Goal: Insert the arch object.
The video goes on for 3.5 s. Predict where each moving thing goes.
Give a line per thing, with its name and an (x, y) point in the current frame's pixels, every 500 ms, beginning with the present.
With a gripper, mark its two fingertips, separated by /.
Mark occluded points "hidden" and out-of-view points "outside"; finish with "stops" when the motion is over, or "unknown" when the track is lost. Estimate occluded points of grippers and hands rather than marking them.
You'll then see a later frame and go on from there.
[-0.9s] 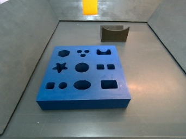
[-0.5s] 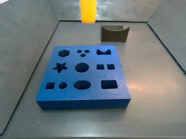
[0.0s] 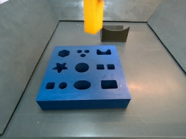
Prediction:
orange arch block: (94, 16) (97, 20) (98, 30) (101, 38) (103, 39) (104, 38) (105, 41) (105, 46)
gripper: outside (105, 10)/(93, 8) (100, 26)/(94, 21) (103, 37)/(101, 31) (103, 40)/(102, 33) (104, 37)/(104, 31) (108, 40)/(106, 34) (107, 46)/(106, 40)

